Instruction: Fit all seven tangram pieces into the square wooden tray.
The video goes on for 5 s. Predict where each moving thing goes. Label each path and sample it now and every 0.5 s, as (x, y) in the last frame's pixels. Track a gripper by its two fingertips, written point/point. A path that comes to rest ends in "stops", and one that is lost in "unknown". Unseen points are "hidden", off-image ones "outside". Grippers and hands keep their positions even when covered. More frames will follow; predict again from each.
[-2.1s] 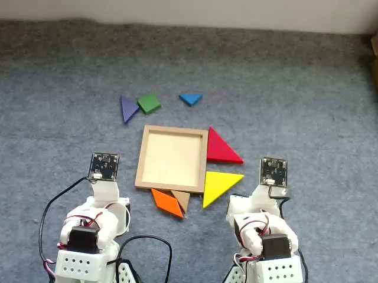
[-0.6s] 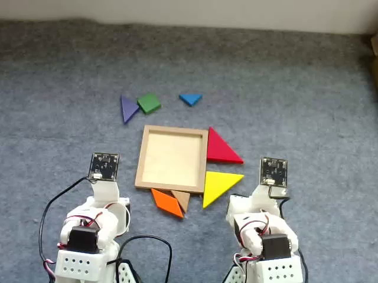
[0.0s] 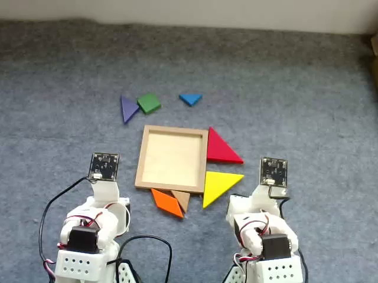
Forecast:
red large triangle: (220, 150) (220, 150) (220, 150) (220, 150) (220, 150) (227, 155) (239, 161) (242, 164) (242, 166) stops
right gripper: (246, 200)/(252, 201) (246, 175)/(252, 175) (246, 150)/(252, 149) (233, 161)/(243, 159) (217, 152)/(235, 149) (220, 152)/(240, 148) (229, 157)/(249, 154) (230, 165)/(251, 162) (228, 171)/(250, 166) stops

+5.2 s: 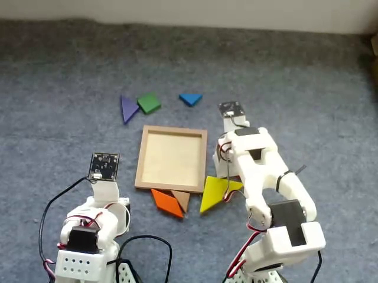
right gripper: (227, 175)/(249, 169) (227, 171)/(249, 166) (224, 166)/(247, 162) (221, 166)/(246, 164) (220, 167)/(245, 165) (220, 167)/(245, 166) (222, 165)/(248, 165) (226, 163)/(251, 163) (223, 154)/(250, 154) (218, 156)/(246, 155) (219, 166)/(246, 166)

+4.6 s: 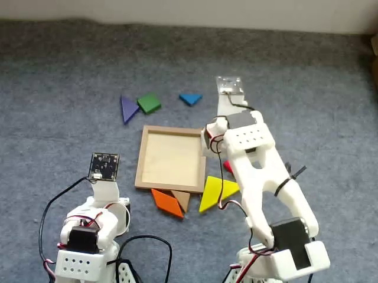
red large triangle: (240, 167) (240, 167) (240, 167) (240, 167) (240, 169) (239, 172) (239, 174) stops
right gripper: (217, 157)/(245, 156) (220, 168)/(247, 169) (223, 161)/(250, 162) (223, 163)/(250, 164) (225, 163)/(251, 165) (226, 165)/(252, 165) (223, 175)/(249, 171) (223, 175)/(249, 170) (223, 179)/(249, 173) (224, 179)/(249, 172) (225, 174)/(250, 166)

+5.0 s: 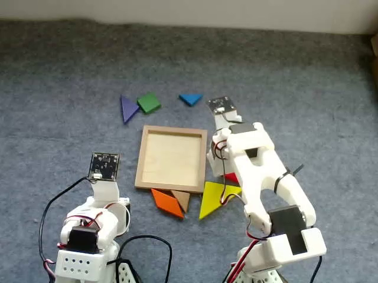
right gripper: (225, 174)/(250, 166) (224, 175)/(250, 166) (224, 177)/(249, 169) (223, 178)/(249, 171) (223, 177)/(249, 171) (223, 173)/(249, 169) (223, 168)/(250, 165) (223, 166)/(250, 165) (223, 168)/(250, 165) (223, 170)/(250, 165) (223, 173)/(249, 166)

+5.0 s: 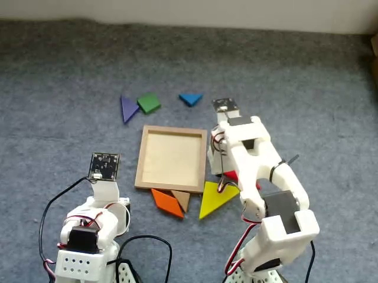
red large triangle: (239, 175) (240, 175) (240, 175) (240, 175) (239, 174) (239, 172) (239, 170) (240, 169) (238, 164) (219, 159) (197, 159)
right gripper: (223, 173)/(249, 166) (225, 174)/(249, 166) (225, 175)/(248, 167) (225, 175)/(247, 167) (224, 173)/(245, 166) (224, 171)/(245, 165) (224, 170)/(245, 163) (225, 168)/(246, 162) (223, 162)/(244, 157) (204, 158)/(226, 153) (181, 158)/(204, 155)

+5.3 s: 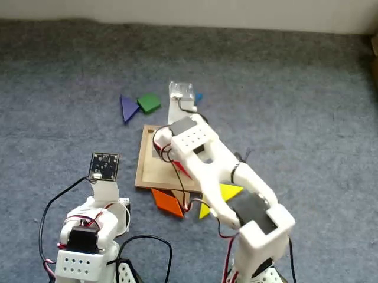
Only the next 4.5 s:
red large triangle: (188, 161) (196, 163) (201, 164) (205, 163) (209, 162) stops
yellow large triangle: (216, 196) (222, 198) (225, 199) (226, 199) (227, 200) (227, 200) (227, 200) hidden hidden (273, 185)
square wooden tray: (172, 159) (181, 159) (186, 158) (188, 158) (190, 158) stops
right gripper: (173, 160)/(196, 157) (180, 162)/(204, 160) (184, 163)/(209, 159) (186, 164)/(212, 156) (189, 162)/(216, 152) (200, 162)/(227, 152) (211, 198)/(236, 187) (209, 218)/(235, 203) (230, 217)/(255, 204) (270, 202)/(291, 192)

